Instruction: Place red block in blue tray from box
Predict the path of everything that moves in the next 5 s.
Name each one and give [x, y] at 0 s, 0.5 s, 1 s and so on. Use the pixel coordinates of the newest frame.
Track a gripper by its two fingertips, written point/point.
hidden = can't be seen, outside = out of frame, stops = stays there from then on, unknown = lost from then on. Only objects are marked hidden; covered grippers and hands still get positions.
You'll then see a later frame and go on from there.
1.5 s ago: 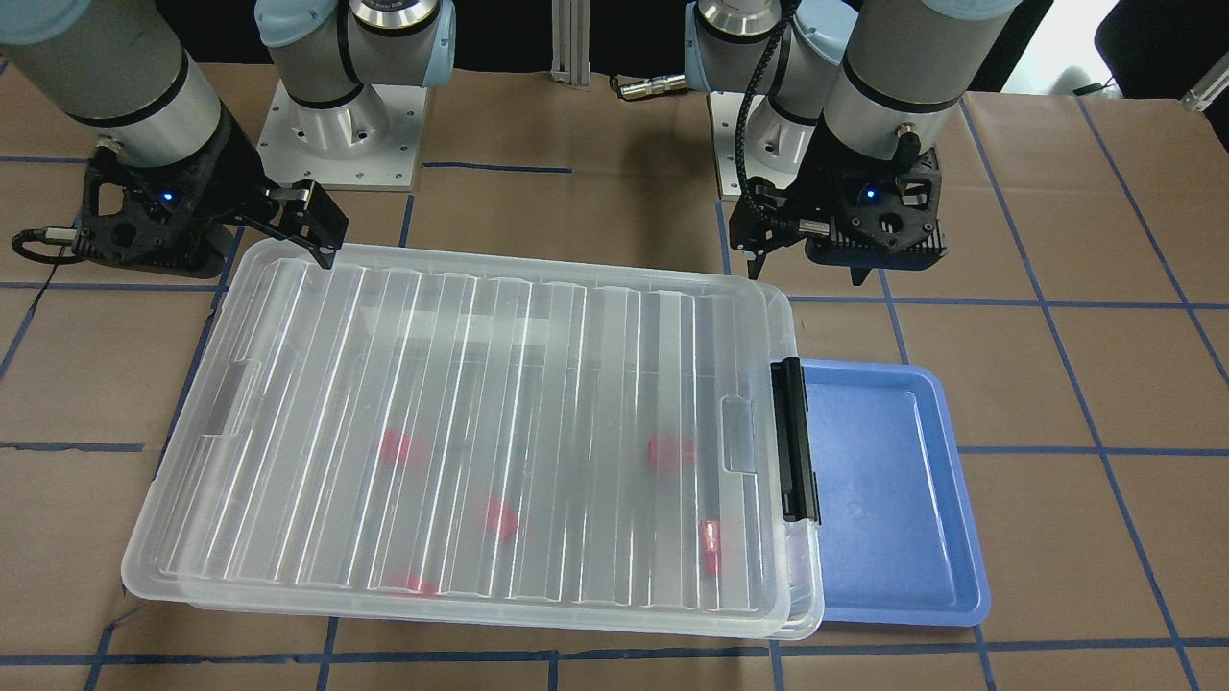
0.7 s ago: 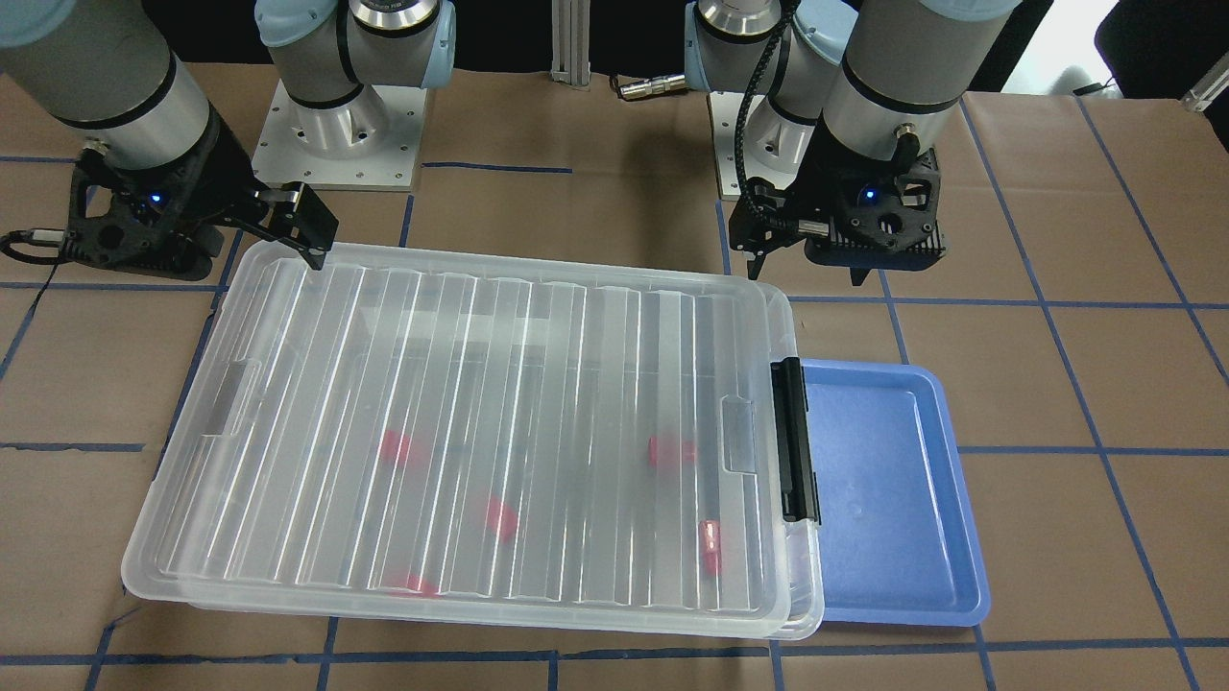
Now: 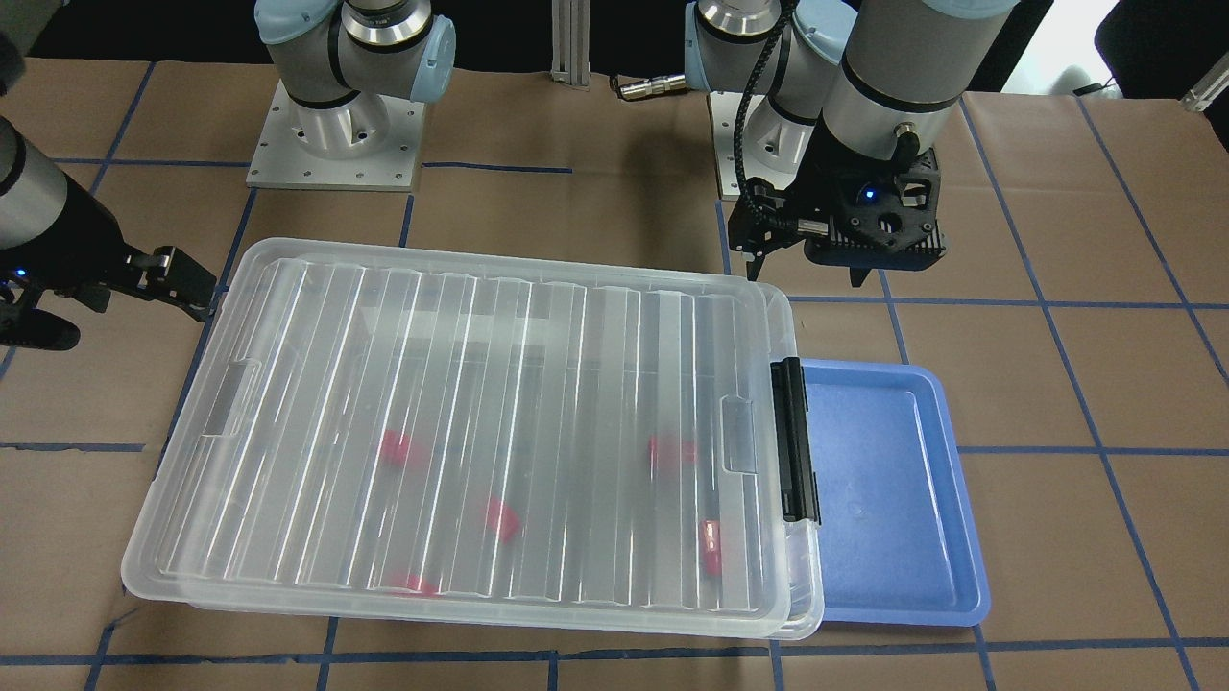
clear plastic box lid: [480, 434] [477, 434] [474, 434] [464, 433] [435, 430] [386, 425] [342, 420] [322, 420] [302, 419] [292, 418] [292, 418]
robot's left gripper: [848, 280]/[754, 274] [848, 280]/[754, 274] [847, 282]/[753, 275] [846, 282]/[752, 276] [845, 283]/[751, 277] [840, 305]/[747, 281] [832, 339]/[764, 277] [808, 369]/[780, 291] [752, 408]/[740, 331] [700, 445]/[695, 374] [678, 477]/[675, 408]
robot's right gripper: [207, 310]/[113, 301] [233, 339]/[148, 331] [241, 346]/[156, 343] [213, 352]/[128, 352] [182, 351]/[91, 355] [131, 343]/[39, 349] [89, 337]/outside [45, 341]/outside [9, 330]/outside [6, 273]/outside [162, 260]/[59, 249]

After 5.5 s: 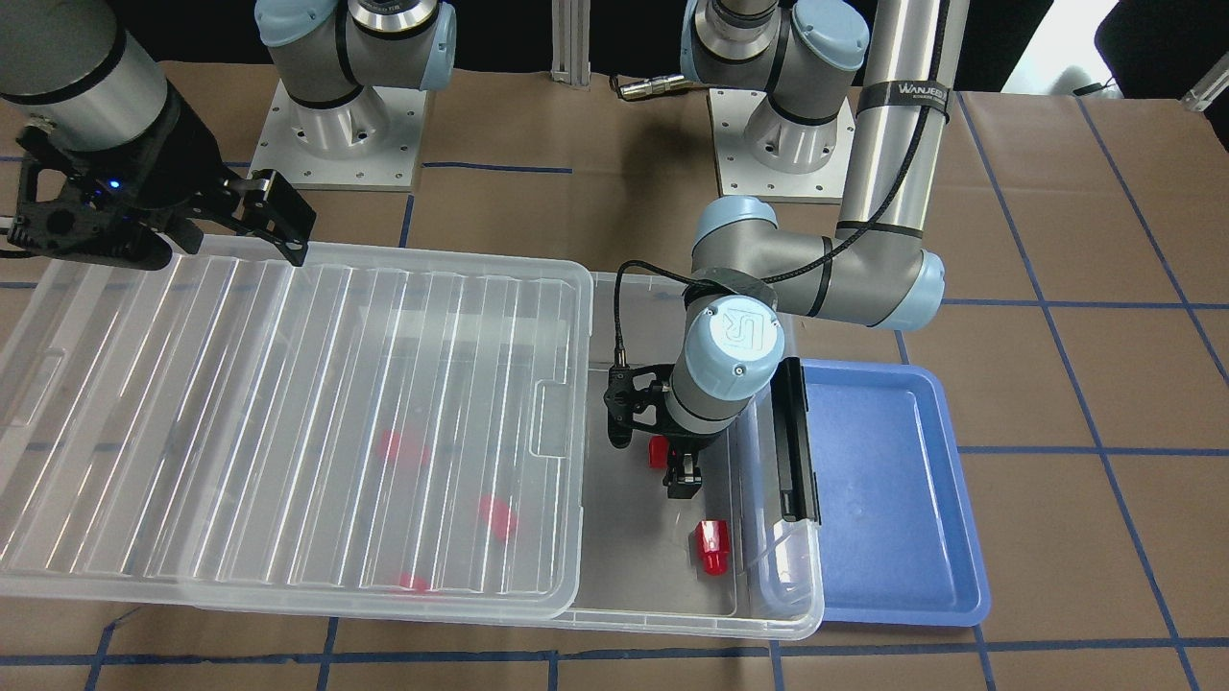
clear plastic box lid: [292, 418] [292, 418] [292, 418] [292, 418] [292, 418] [292, 418] [292, 418] [292, 418] [305, 420] [325, 423] [379, 427]
red block: [672, 451] [675, 445] [678, 438] [758, 388] [848, 378] [884, 402] [874, 432] [864, 461] stops
robot's left gripper: [669, 481]/[668, 416] [667, 472]/[666, 443] [674, 456]/[672, 429] [739, 407]/[732, 380] [868, 389]/[855, 362] [886, 431]/[881, 403] [878, 467]/[874, 442] [862, 477]/[858, 453] [868, 495]/[860, 440] [889, 453]/[870, 380] [858, 363]/[821, 286]
robot's right gripper: [296, 257]/[200, 245] [314, 256]/[218, 244] [301, 256]/[203, 242] [302, 257]/[204, 242] [301, 261]/[203, 247] [179, 271]/[76, 256] outside outside [15, 333]/outside [50, 338]/outside [100, 349]/[19, 347]

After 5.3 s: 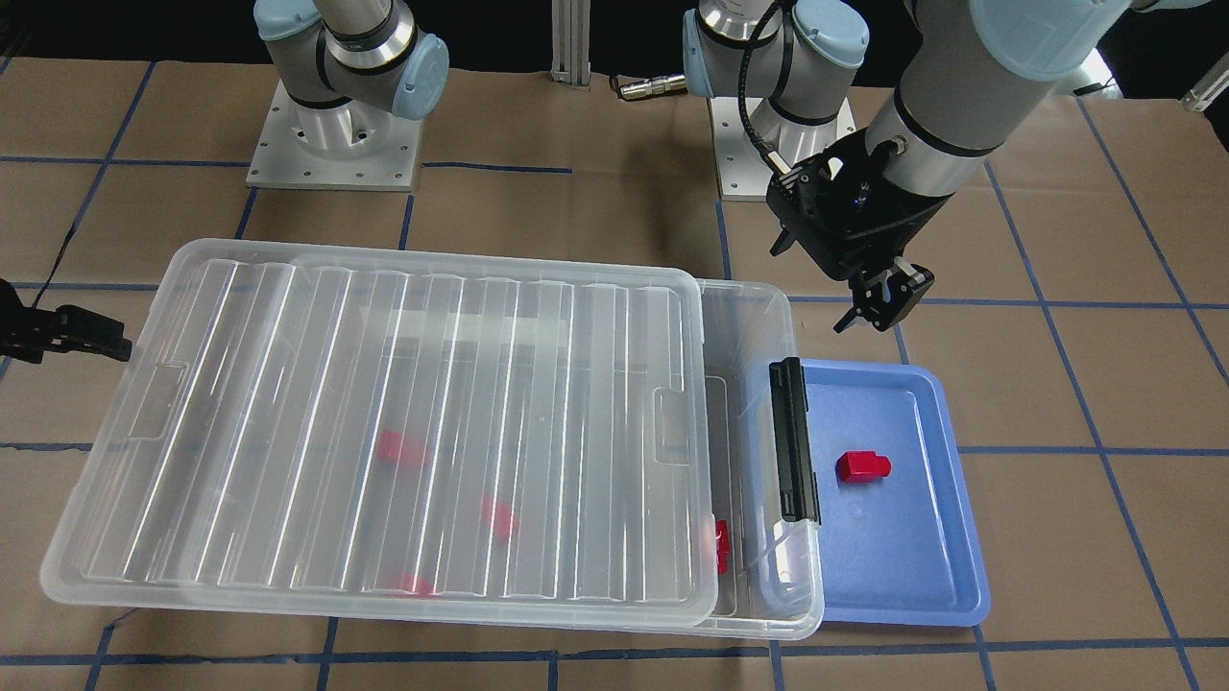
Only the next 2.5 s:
clear plastic box lid: [411, 430] [438, 431] stops
robot's left gripper: [841, 326]/[783, 256] [858, 287]/[771, 247] [866, 244]/[773, 235] [872, 219]/[779, 215] stops
robot's right gripper: [126, 352]/[44, 353] [164, 355]/[82, 361] [176, 350]/[95, 358] [203, 331]/[112, 336] [287, 285]/[194, 277] [337, 266]/[245, 255]

